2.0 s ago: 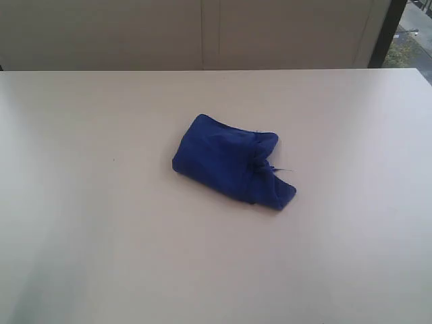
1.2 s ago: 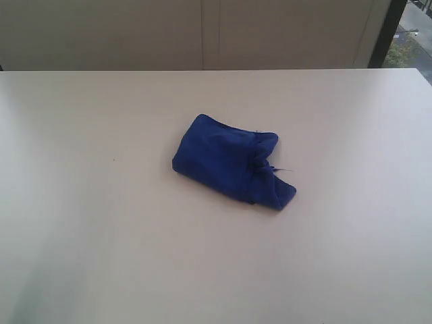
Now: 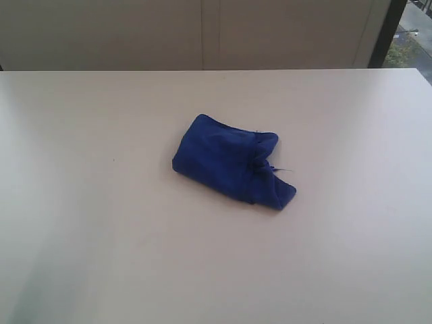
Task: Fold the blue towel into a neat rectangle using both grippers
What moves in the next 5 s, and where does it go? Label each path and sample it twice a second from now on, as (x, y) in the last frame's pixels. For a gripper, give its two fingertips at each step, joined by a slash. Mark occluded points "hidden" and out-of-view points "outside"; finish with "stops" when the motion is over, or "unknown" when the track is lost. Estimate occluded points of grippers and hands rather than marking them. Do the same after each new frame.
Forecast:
robot's right gripper: outside outside outside outside (329, 112)/(329, 112) (280, 117)/(280, 117) (265, 124)/(265, 124) (257, 130)/(265, 132) (258, 138)/(259, 138) (255, 118)/(255, 118) (253, 136)/(262, 137)

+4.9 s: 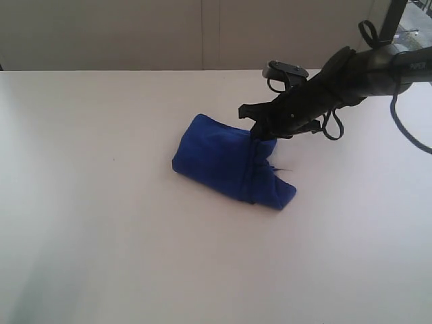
blue towel: (232, 162) (232, 162) (228, 163) (219, 165) (219, 166) (219, 166) (219, 167) (219, 167) (219, 167) (219, 166) (219, 163)
robot's right gripper: (250, 135)/(259, 137) (251, 135)/(260, 135) (223, 145)/(232, 143) (198, 158)/(207, 155) (217, 125)/(226, 124) (233, 129)/(243, 129) (234, 129)/(247, 129) (234, 136)/(247, 136) (234, 140)/(247, 139) (240, 138)/(241, 138) (239, 111)/(240, 111)

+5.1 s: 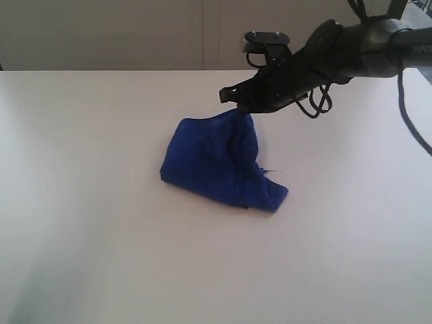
blue towel: (219, 161) (221, 166) (222, 168) (225, 169) (234, 173) stops
robot's left gripper: outside outside outside outside outside outside outside outside outside (32, 193)/(34, 193) (152, 143)/(154, 144)
robot's right gripper: (239, 109)/(239, 109) (255, 163)/(255, 163) (257, 156)/(258, 156) (271, 160)/(271, 160) (281, 172)/(282, 172) (281, 166)/(282, 165) (281, 167)/(282, 166) (281, 166)/(281, 166) (211, 159)/(211, 159) (259, 139)/(260, 139) (259, 146)/(259, 146)

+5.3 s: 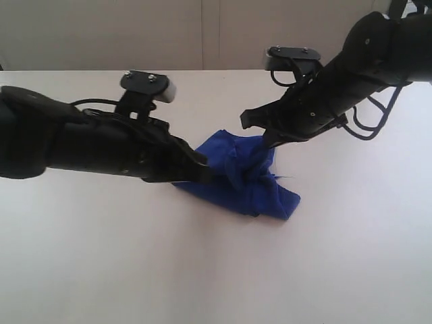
blue towel: (236, 175) (236, 175) (236, 175) (236, 175) (236, 175) (236, 175) (235, 171) (233, 153) (208, 151) (213, 160) (217, 161)
robot's left gripper: (203, 165)/(205, 166) (240, 153)/(243, 154) (221, 139)/(249, 147) (227, 135)/(261, 144) (223, 142)/(252, 153) (213, 157)/(241, 168) (223, 151)/(225, 152) (223, 97)/(226, 99) (110, 25)/(114, 27) outside outside
robot's right gripper: (266, 141)/(266, 141) (271, 138)/(271, 138) (271, 138)/(271, 138) (271, 138)/(271, 139) (271, 138)/(271, 139) (271, 138)/(271, 139) (271, 138)/(271, 139) (283, 121)/(284, 121) (317, 88)/(318, 88) (390, 66)/(390, 65) outside

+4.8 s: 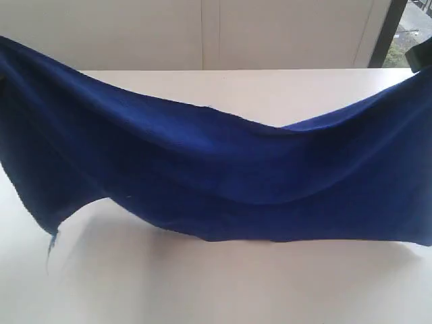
blue towel: (217, 166) (217, 153) (217, 201) (216, 164) (218, 181) (220, 204) (220, 213) (221, 223) (219, 216) (216, 205) (215, 198)
robot's left gripper: outside outside outside outside outside outside (17, 106)/(21, 107) (65, 111)/(68, 111) (48, 121)/(50, 121) (52, 132)/(55, 132) (53, 125)/(55, 125)
robot's right gripper: outside outside outside outside outside outside (424, 97)/(425, 97) (371, 122)/(371, 122) (381, 129)/(382, 129) (372, 128)/(372, 128) (366, 128)/(366, 128)

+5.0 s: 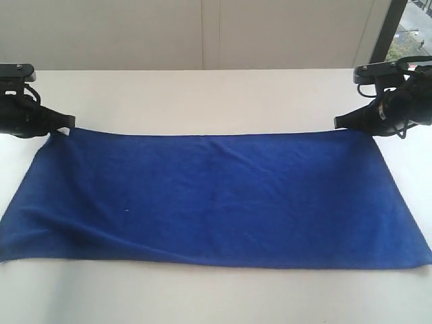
robot's left gripper: (53, 125)/(55, 125) (62, 135)/(65, 135) (44, 135)/(66, 136) (28, 99)/(55, 102) (17, 89)/(19, 89) (45, 49)/(47, 49) (49, 131)/(50, 132) (44, 160)/(46, 160) (27, 233)/(30, 233) (22, 253)/(25, 254) (14, 260)/(17, 261)
robot's right gripper: (366, 128)/(366, 128) (371, 126)/(372, 126) (360, 124)/(376, 123) (388, 115)/(409, 114) (388, 133)/(389, 133) (381, 156)/(382, 156) (384, 148)/(384, 148) (383, 158)/(383, 158) stops

